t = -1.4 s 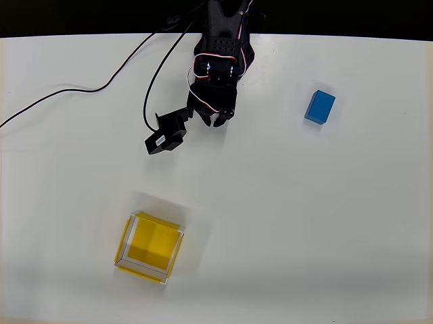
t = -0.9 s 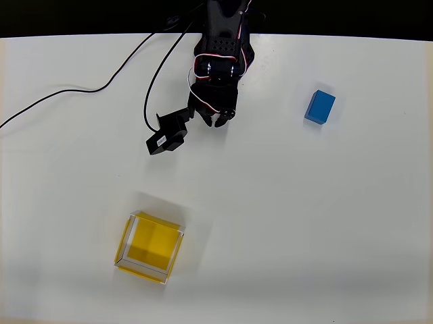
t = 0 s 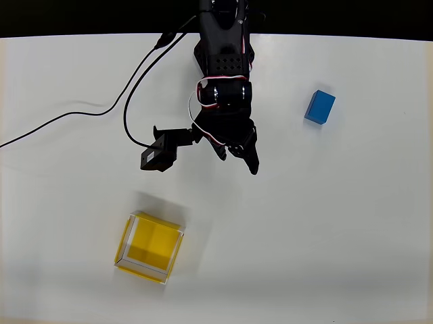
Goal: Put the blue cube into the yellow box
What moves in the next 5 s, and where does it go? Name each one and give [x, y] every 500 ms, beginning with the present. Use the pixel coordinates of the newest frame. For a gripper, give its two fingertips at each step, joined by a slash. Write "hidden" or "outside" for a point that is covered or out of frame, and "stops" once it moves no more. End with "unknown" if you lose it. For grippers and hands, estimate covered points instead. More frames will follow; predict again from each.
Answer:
blue cube: [320, 107] [320, 107] hidden hidden [320, 107] [320, 107] [320, 107] [321, 108] [315, 125] [280, 163] [230, 199]
gripper: [226, 162]/[251, 175] [272, 167]/[299, 178] [297, 142]/[330, 150] [304, 124]/[335, 136] [307, 107]/[337, 119] [306, 102]/[335, 112] [306, 104]/[329, 111] [309, 105]/[324, 109] [301, 120]/[317, 124] [279, 156]/[297, 162] [226, 192]/[243, 201]

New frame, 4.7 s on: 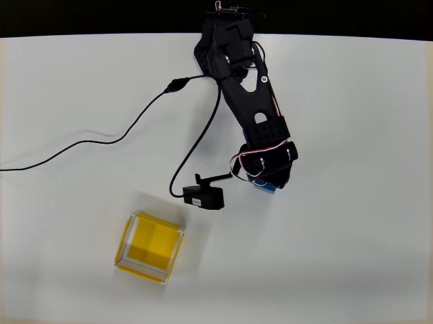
blue cube: [266, 179] [207, 213] [162, 236] [147, 249] [138, 251] [142, 252] stops
gripper: [259, 170]/[276, 177] [202, 205]/[219, 214] [154, 231]/[171, 241] [140, 248]/[157, 256] [130, 247]/[146, 255] [128, 251]/[154, 264] [153, 250]/[163, 254] [209, 201]/[220, 202] [216, 171]/[228, 171] [211, 150]/[222, 150] [213, 126]/[223, 127]

